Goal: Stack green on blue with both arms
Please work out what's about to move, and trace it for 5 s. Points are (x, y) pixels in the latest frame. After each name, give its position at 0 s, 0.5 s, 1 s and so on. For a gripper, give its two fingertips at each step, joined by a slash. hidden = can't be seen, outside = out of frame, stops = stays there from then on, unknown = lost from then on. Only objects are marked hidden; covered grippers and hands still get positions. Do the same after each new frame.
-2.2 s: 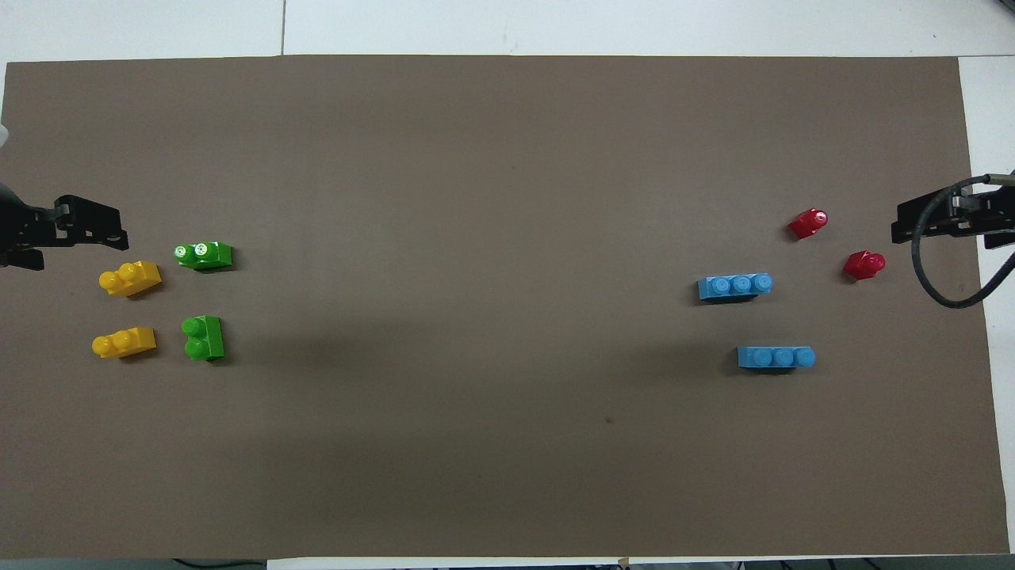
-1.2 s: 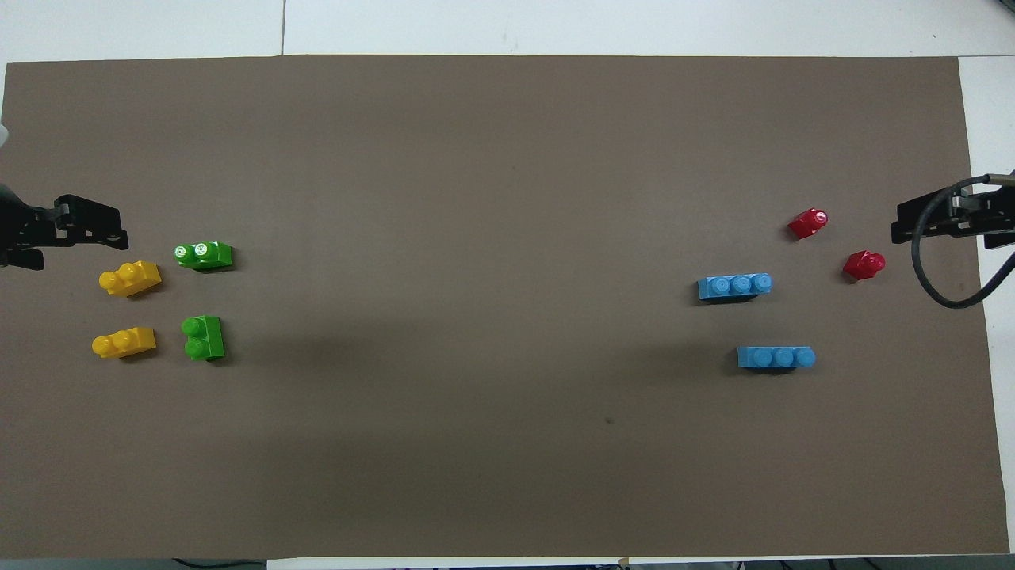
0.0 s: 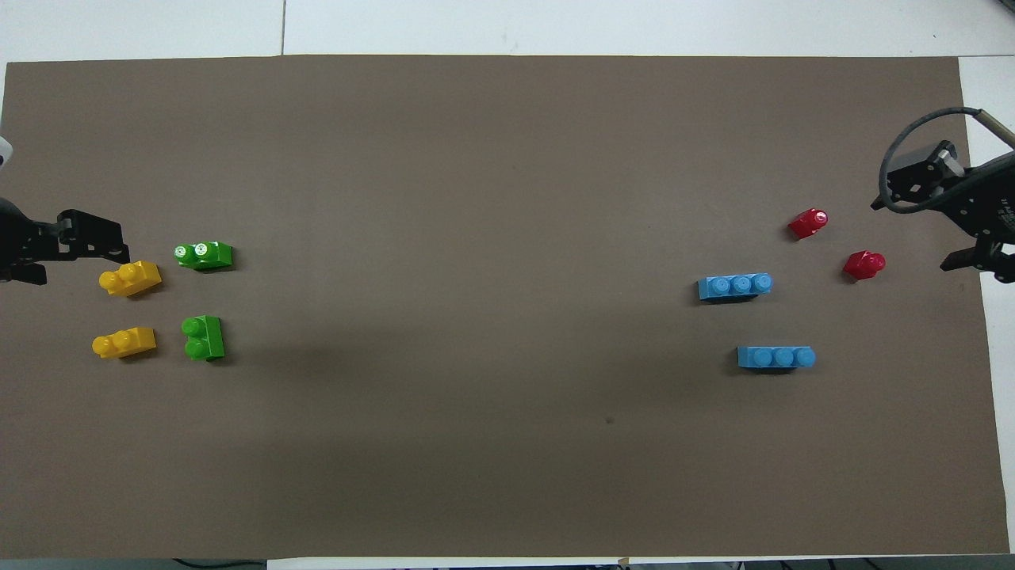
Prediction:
green brick: (203, 337) (203, 337) (203, 337) (203, 337) (203, 337) (203, 337) (203, 337) (202, 334) (205, 331) (189, 328) (165, 320)
robot's left gripper: (125, 265)/(48, 285) (169, 303)/(101, 321) (191, 324)/(129, 342) (208, 330)/(149, 347) (217, 329)/(165, 343) (221, 329)/(174, 340) (211, 333)/(191, 338) (209, 326)/(189, 331) (212, 322)/(192, 328) (190, 312)/(169, 319) (155, 299)/(132, 311)
robot's right gripper: (925, 261)/(869, 199) (868, 262)/(839, 191) (835, 269)/(818, 203) (801, 278)/(788, 218) (782, 288)/(770, 229) (773, 299)/(759, 242) (761, 309)/(747, 254) (757, 312)/(744, 259) (764, 316)/(752, 263) (751, 306)/(745, 275) (748, 298)/(743, 278)

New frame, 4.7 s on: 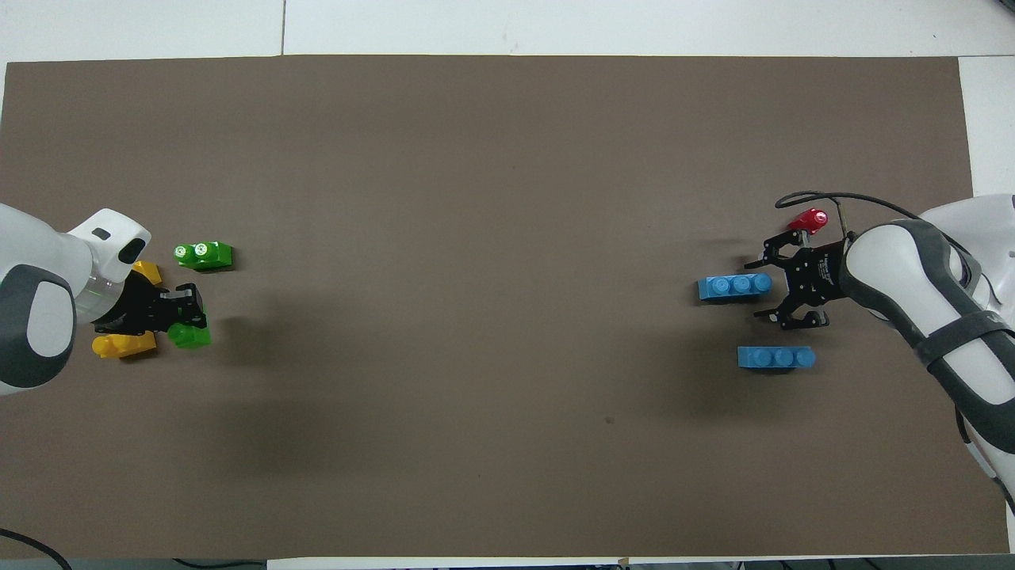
green brick: (189, 328) (150, 315) (163, 304) (238, 285) (288, 264) (325, 258) (358, 262) (394, 273) (438, 262) (457, 266) (467, 270)
long blue brick: (734, 287) (733, 284) (683, 247) (543, 248) (491, 261) (484, 278) stops
robot's left gripper: (182, 306)/(161, 316) (146, 295)/(122, 310) (192, 274)/(171, 294) (245, 264)/(230, 286) (292, 246)/(284, 270) (327, 241)/(324, 265) (367, 251)/(367, 274) (411, 261)/(413, 283) (440, 247)/(444, 268) (455, 252)/(460, 273) (465, 261)/(468, 282)
robot's right gripper: (748, 300)/(744, 280) (744, 283)/(740, 263) (656, 242)/(653, 220) (536, 261)/(536, 239) (503, 276)/(505, 255) (497, 291)/(499, 272) stops

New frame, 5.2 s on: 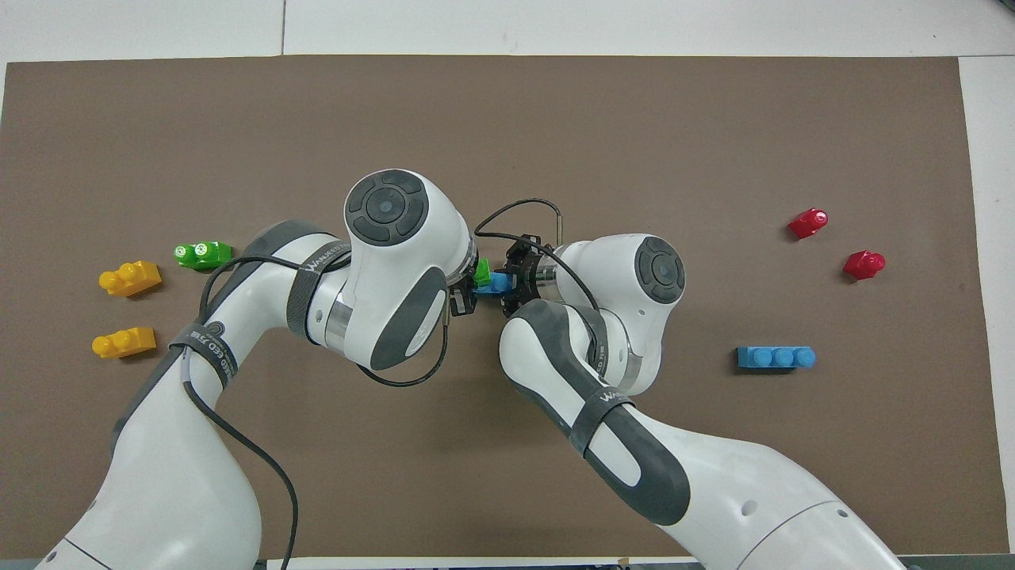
robot's left gripper: (465, 261)/(469, 282) (467, 266)/(470, 288) (468, 267)/(469, 289) (451, 242)/(453, 300) (438, 228)/(442, 288) (450, 242)/(453, 297) (434, 241)/(432, 302) (237, 217)/(203, 286) (139, 242)/(72, 286) (145, 257)/(70, 286) (149, 262)/(74, 287)
robot's right gripper: (498, 293)/(499, 273) (498, 293)/(499, 273) (498, 293)/(498, 273) (498, 293)/(499, 273) (498, 293)/(499, 273) (509, 304)/(513, 255) (533, 284)/(540, 230) (612, 246)/(613, 186) (709, 220)/(676, 165) (812, 200)/(747, 174) (918, 213)/(833, 206)

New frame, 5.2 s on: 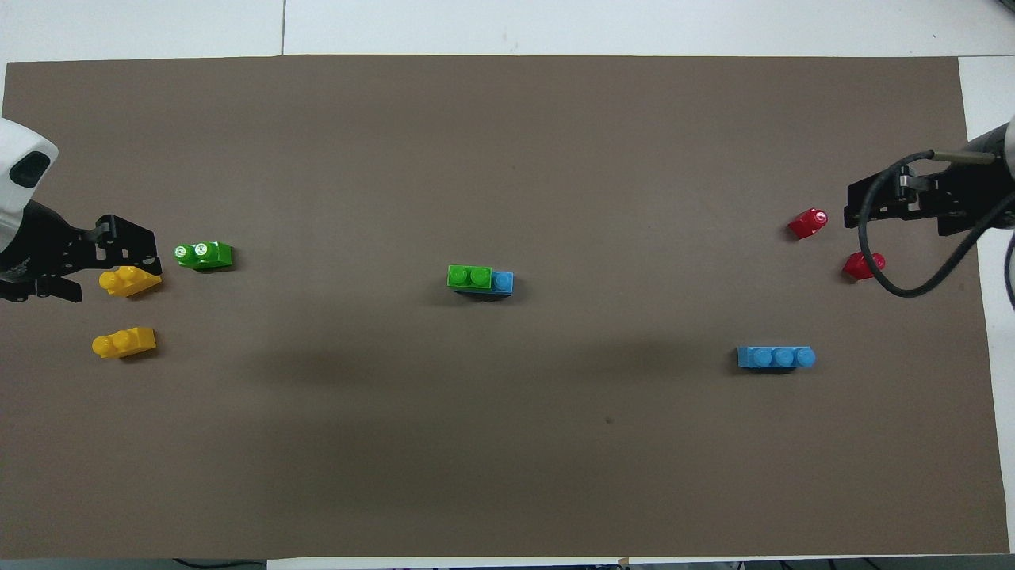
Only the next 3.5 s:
robot's left gripper: (149, 264)/(74, 290) (147, 264)/(71, 289) (164, 256)/(86, 277) (151, 250)/(72, 258) (152, 245)/(72, 250) (152, 242)/(72, 246) (137, 238)/(54, 243) (111, 237)/(23, 242)
robot's right gripper: (940, 224)/(852, 217) (987, 234)/(899, 227) (986, 233)/(897, 227) (1002, 233)/(912, 226) outside/(951, 227) outside/(944, 228) stops

